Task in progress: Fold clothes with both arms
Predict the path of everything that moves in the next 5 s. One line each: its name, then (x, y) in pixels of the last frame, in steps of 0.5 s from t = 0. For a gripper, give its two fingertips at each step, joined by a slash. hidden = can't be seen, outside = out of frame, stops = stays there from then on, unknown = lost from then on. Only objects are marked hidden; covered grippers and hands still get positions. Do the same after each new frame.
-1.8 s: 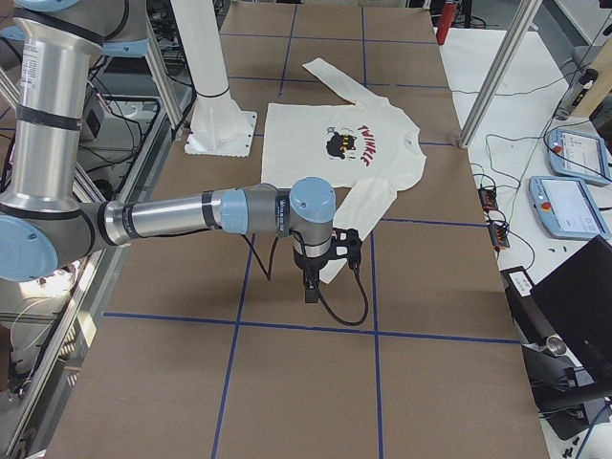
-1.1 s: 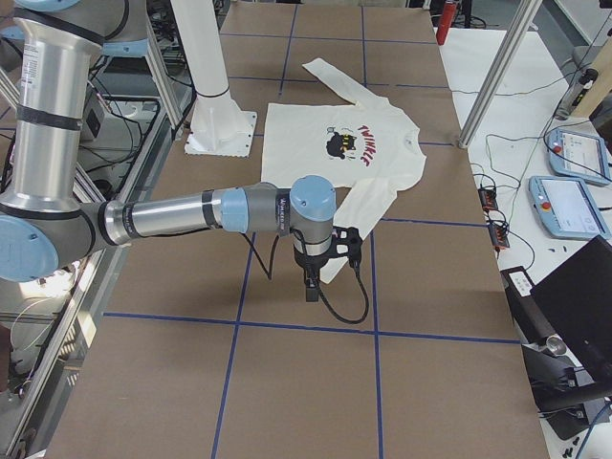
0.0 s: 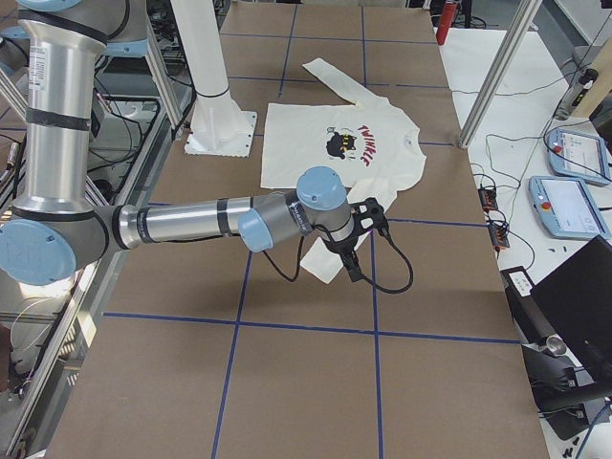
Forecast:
robot's right gripper: (344, 245)/(356, 275) (345, 236)/(350, 265) (341, 261)/(343, 278) (332, 268)/(334, 281) (328, 274)/(330, 286) (327, 276)/(328, 286) (329, 278)/(329, 279) (340, 248)/(340, 249) (359, 179)/(359, 179) (375, 110)/(375, 110) (378, 101)/(378, 102)

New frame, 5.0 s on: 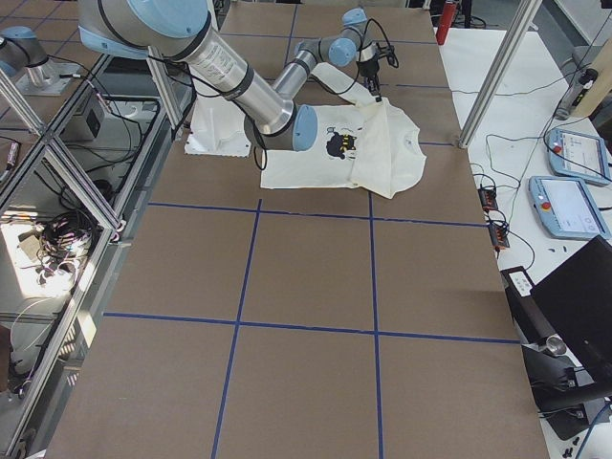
robot's left gripper: outside outside outside outside outside (366, 7)/(356, 16) (343, 28)/(334, 37) (326, 49)/(317, 58) (316, 57)/(307, 64) (312, 60)/(303, 67) (309, 63)/(303, 68)
robot's right gripper: (379, 101)/(379, 101) (373, 100)/(373, 100) (375, 93)/(374, 96) (382, 81)/(378, 94) (403, 84)/(400, 98) (413, 116)/(416, 134) (408, 162)/(417, 183) (399, 178)/(409, 199) (397, 180)/(406, 202) stops

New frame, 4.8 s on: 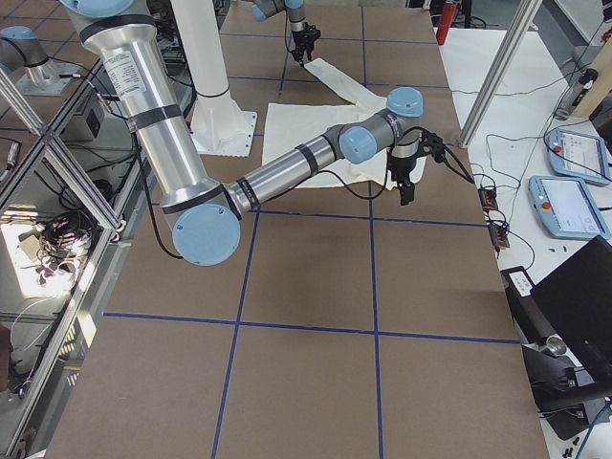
robot's left gripper: (310, 62)/(303, 68) (308, 65)/(306, 67) (310, 65)/(310, 65) (319, 63)/(318, 63) (322, 61)/(316, 67) (322, 57)/(314, 66) (321, 57)/(312, 65) (318, 59)/(309, 67) (316, 61)/(308, 68) (313, 66)/(312, 66) (312, 65)/(312, 65)

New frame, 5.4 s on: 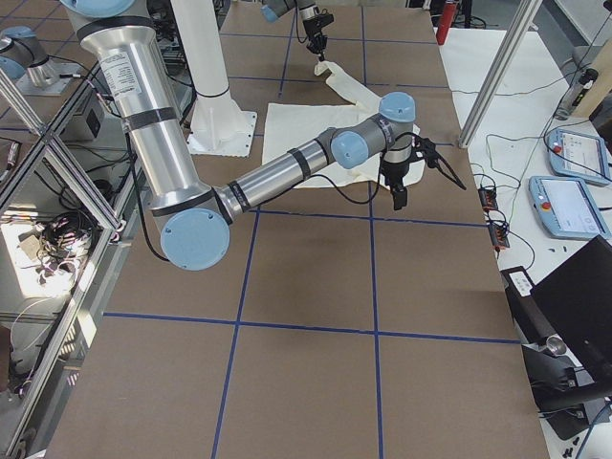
robot's left gripper: (323, 63)/(322, 63) (347, 62)/(347, 62) (379, 75)/(379, 75) (385, 108)/(385, 108) (367, 128)/(367, 129) (358, 134)/(358, 134) (356, 137)/(349, 140) (361, 125)/(348, 131) (378, 93)/(368, 99) (383, 62)/(373, 71) (378, 55)/(371, 64)
robot's right gripper: (388, 186)/(397, 209) (388, 188)/(396, 211) (388, 188)/(396, 211) (388, 189)/(396, 211) (388, 189)/(396, 211) (388, 189)/(396, 211) (388, 189)/(397, 211) (387, 183)/(396, 204) (380, 159)/(388, 179) (368, 136)/(372, 152) (363, 130)/(366, 142)

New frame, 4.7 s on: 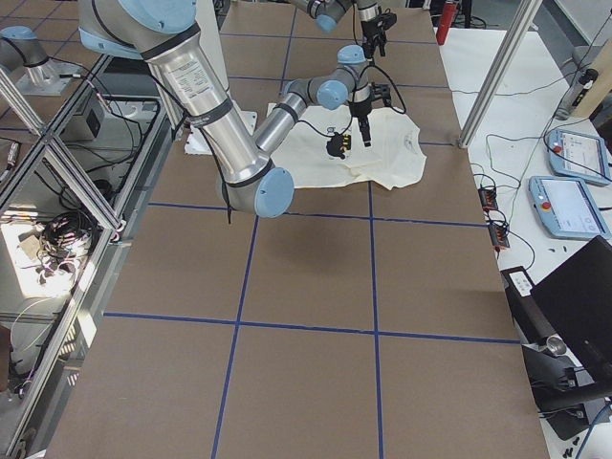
robot's left gripper: (382, 58)/(373, 67) (371, 55)/(367, 63) (364, 56)/(362, 63) stops
robot's right gripper: (365, 131)/(368, 146) (362, 130)/(365, 142) (359, 138)/(361, 146) (355, 144)/(357, 149) (354, 147)/(357, 151) (353, 150)/(356, 154) (355, 150)/(355, 150) (358, 147)/(358, 148) (358, 145)/(360, 149) (357, 149)/(360, 152) (359, 151)/(359, 152)

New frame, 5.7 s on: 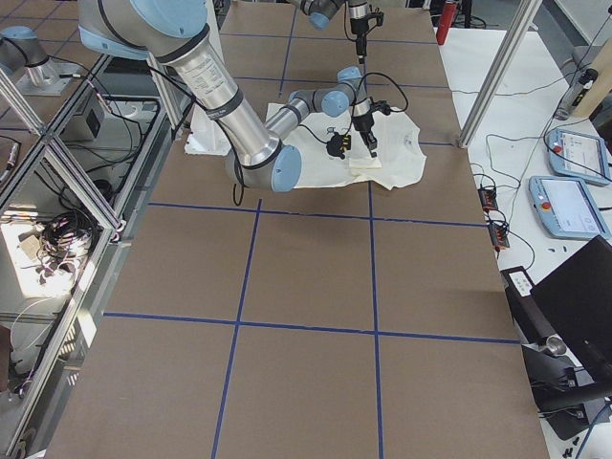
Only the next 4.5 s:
robot's left gripper: (364, 58)/(362, 65) (365, 58)/(362, 65) (364, 58)/(362, 65) (365, 58)/(362, 64) (360, 64)/(354, 68) (327, 73)/(323, 75) (291, 91)/(291, 95) (278, 100)/(279, 104) (274, 102)/(275, 105) (271, 104)/(271, 107)
robot's right gripper: (374, 157)/(374, 157) (381, 172)/(381, 173) (384, 175)/(385, 175) (387, 160)/(394, 169) (369, 145)/(374, 162) (328, 142)/(326, 160) (297, 146)/(291, 165) (290, 149)/(283, 167) stops

